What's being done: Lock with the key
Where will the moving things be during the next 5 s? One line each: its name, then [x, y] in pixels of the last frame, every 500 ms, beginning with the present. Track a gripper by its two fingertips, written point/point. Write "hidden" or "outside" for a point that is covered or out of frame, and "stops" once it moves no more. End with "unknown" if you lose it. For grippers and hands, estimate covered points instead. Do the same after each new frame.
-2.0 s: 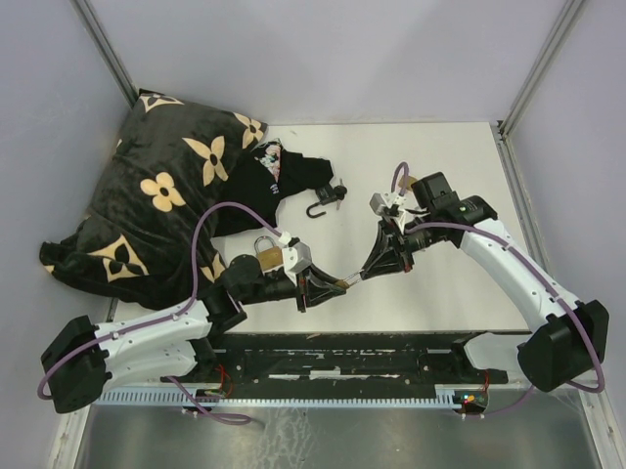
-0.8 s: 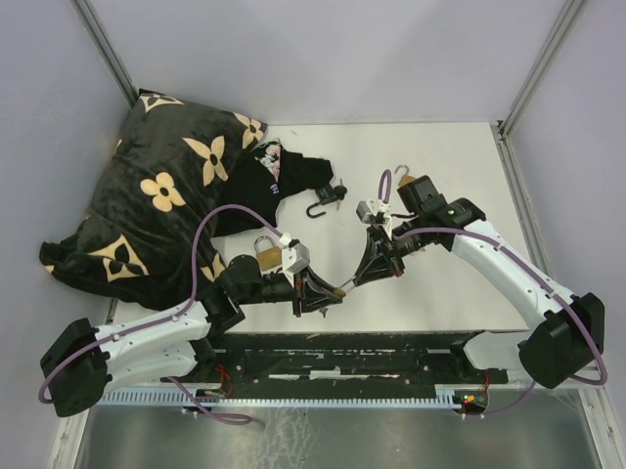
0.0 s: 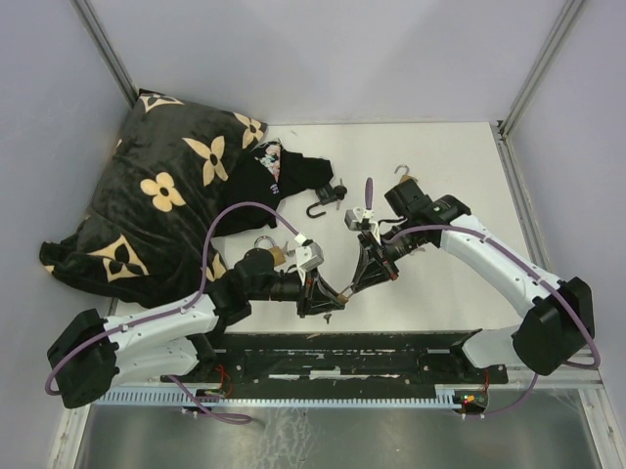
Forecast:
small brass padlock: [347, 293] [342, 288] [349, 296] [352, 294] [355, 293] [356, 292] [356, 291] [340, 277] [333, 244] [331, 230] [332, 230]
small silver keys: [328, 316] hidden [335, 312] [339, 312] [343, 312] [344, 312] [344, 313] [337, 302] [347, 271] [347, 251] [350, 250]
robot's left gripper: [345, 299]/[345, 302] [339, 292]/[341, 296] [321, 255]/[333, 283] [348, 278]/[358, 301] [354, 287]/[361, 304] [359, 287]/[364, 300] [360, 294]/[363, 300] [350, 288]/[351, 289] [339, 236]/[340, 237] [340, 225]/[340, 226] [342, 225]/[342, 227]
robot's right gripper: [351, 289]/[351, 289] [348, 283]/[348, 283] [356, 287]/[356, 287] [363, 287]/[363, 287] [364, 285]/[364, 285] [364, 286]/[364, 286] [363, 286]/[363, 286] [370, 283]/[362, 262] [366, 274]/[356, 253] [360, 265]/[358, 241] [350, 244]/[349, 228]

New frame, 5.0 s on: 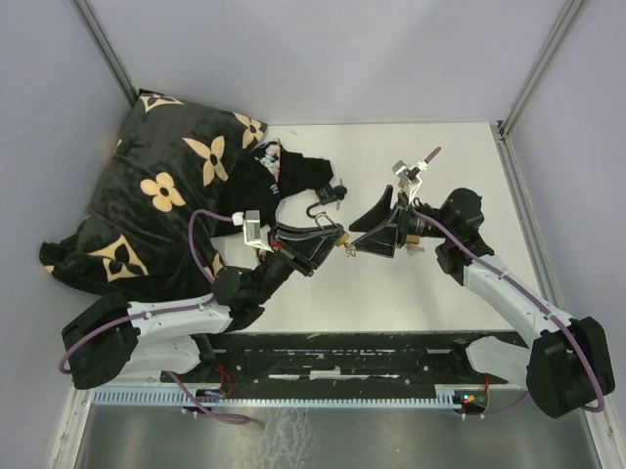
small brass padlock: [333, 230] [328, 229] [326, 228] [333, 231] [333, 230] [289, 216] [294, 234] [308, 270] [325, 276] [332, 275] [335, 277]
small silver keys: [350, 250] [346, 254] [343, 257] [350, 259] [348, 255] [342, 254] [345, 248] [351, 261] [353, 268] [352, 271] [351, 276]
robot's left gripper: [341, 225]/[342, 226] [334, 223]/[334, 224] [332, 224]/[333, 224] [343, 228]/[344, 229] [341, 226]/[341, 227] [297, 211]/[298, 211] [298, 223]/[299, 224] [314, 269]/[315, 269] [333, 276]/[334, 276] [334, 275]/[339, 274] [326, 271]/[339, 269]
robot's right gripper: [350, 244]/[349, 227] [350, 237]/[354, 224] [354, 239]/[353, 227] [347, 253]/[344, 241] [344, 254]/[344, 253] [342, 255]/[342, 255] [346, 249]/[346, 249] [352, 263]/[352, 263] [350, 271]/[351, 271] [349, 271]/[350, 271] [345, 270]/[351, 268]

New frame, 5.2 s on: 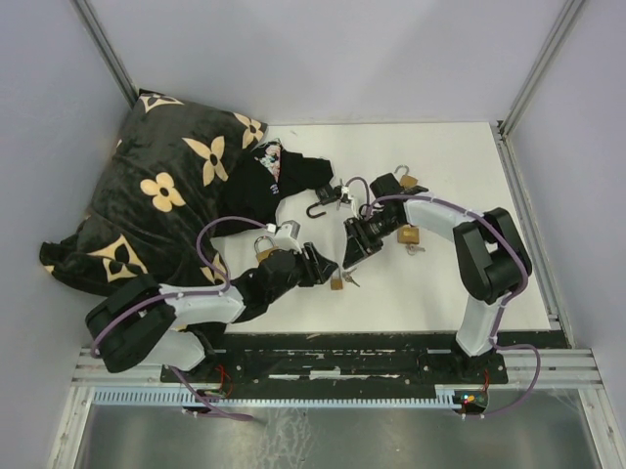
large long-shackle brass padlock with keys: [412, 228] [412, 228] [412, 228] [412, 228] [412, 228] [412, 228] [415, 230] [417, 228] [406, 209] [402, 201] hidden
robot's left gripper: [322, 264]/[336, 263] [305, 256]/[329, 259] [308, 257]/[329, 261] [299, 261]/[315, 266] [295, 265]/[312, 269] [295, 266]/[313, 271] [294, 268]/[312, 271] [309, 270]/[325, 275] [339, 253]/[358, 266] [381, 217]/[414, 229] [378, 215]/[405, 227]
robot's right gripper: [345, 266]/[351, 263] [367, 244]/[371, 239] [407, 219]/[417, 215] [422, 214]/[433, 212] [413, 217]/[423, 214] [415, 222]/[422, 220] [419, 221]/[422, 221] [421, 217]/[421, 217] [409, 203]/[409, 203] [406, 194]/[406, 194] [405, 194]/[405, 194]

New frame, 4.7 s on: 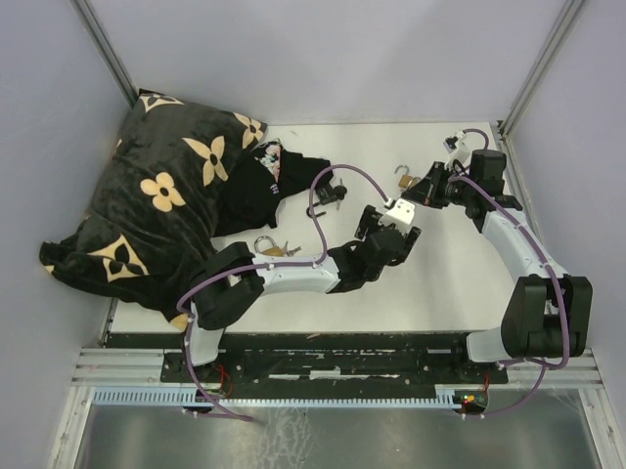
large long-shackle brass padlock with keys: [402, 201] hidden [402, 201] [383, 215] [358, 245] [353, 272] [355, 284] [358, 281] [359, 280] [359, 282] [360, 285]
robot's left gripper: [376, 221]/[404, 234] [382, 210]/[401, 218] [393, 214]/[398, 216] [374, 233]/[378, 236] [348, 259]/[350, 264] [340, 286]/[341, 293] [343, 290]/[344, 297] [346, 287]/[347, 293] stops
robot's right gripper: [405, 194]/[405, 194] [404, 195]/[404, 195] [403, 194]/[403, 194] [395, 201]/[404, 195] [402, 262]/[400, 225] [385, 286]/[373, 257] [385, 286]/[375, 258] [374, 283]/[370, 267] [371, 278]/[369, 270] [371, 276]/[371, 276] [371, 278]/[371, 278]

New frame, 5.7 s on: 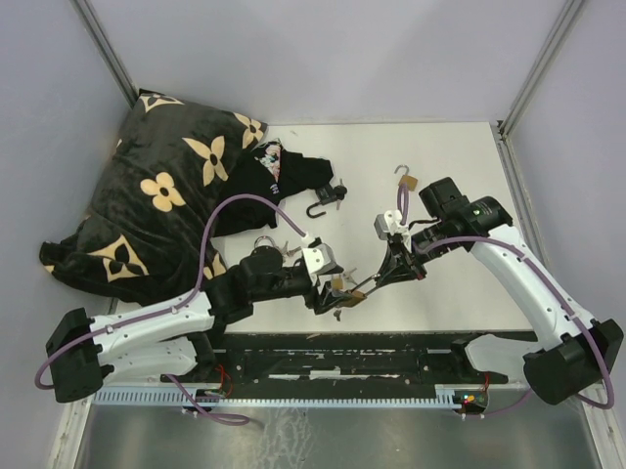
large long-shackle brass padlock with keys: [362, 290] [361, 291] [366, 290] [368, 292] [368, 293] [369, 293] [373, 296] [376, 298] [378, 299] stops
robot's left gripper: [344, 270]/[352, 295] [343, 278]/[350, 305] [354, 289]/[358, 306] [356, 292]/[359, 306] [359, 297]/[361, 306] [360, 301]/[362, 307] [363, 302]/[365, 308] [367, 302]/[368, 307] [371, 304]/[372, 309] stops
robot's right gripper: [376, 281]/[376, 281] [377, 281]/[376, 280] [377, 281]/[377, 281] [378, 284]/[378, 283] [378, 284]/[378, 283] [379, 285]/[379, 285] [381, 286]/[380, 286] [383, 286]/[382, 286] [386, 293]/[386, 293] [389, 294]/[389, 293] [392, 296]/[391, 296]

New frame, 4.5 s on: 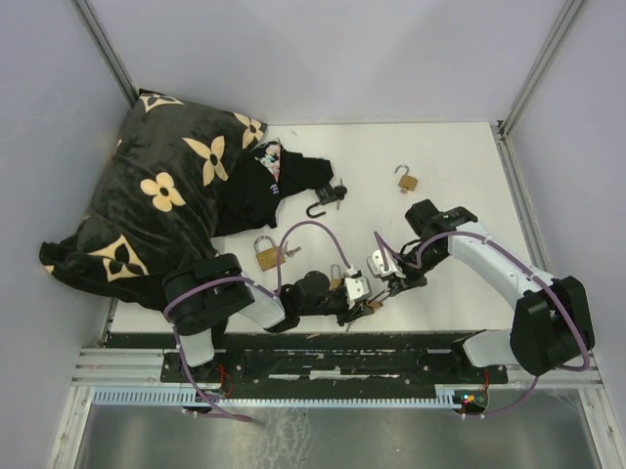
large long-shackle brass padlock with keys: [379, 301] [381, 300] [381, 299] [381, 299] [381, 298] [381, 298] [381, 298] [378, 294] [366, 281] [350, 259] [347, 236]
robot's left gripper: [372, 303]/[374, 309] [373, 302]/[375, 308] [374, 302]/[375, 307] [373, 301]/[375, 306] [374, 301]/[375, 306] [374, 300]/[375, 306] [374, 300]/[375, 306] [372, 296]/[374, 301] [364, 297]/[365, 302] [354, 269]/[356, 273] [356, 244]/[357, 247]
robot's right gripper: [389, 294]/[389, 293] [392, 296]/[392, 296] [393, 295]/[393, 295] [393, 294]/[393, 294] [392, 296]/[392, 295] [390, 295]/[390, 295] [390, 297]/[390, 297] [391, 309]/[382, 285] [397, 277]/[395, 246] [382, 268]/[380, 237] [366, 265]/[362, 246]

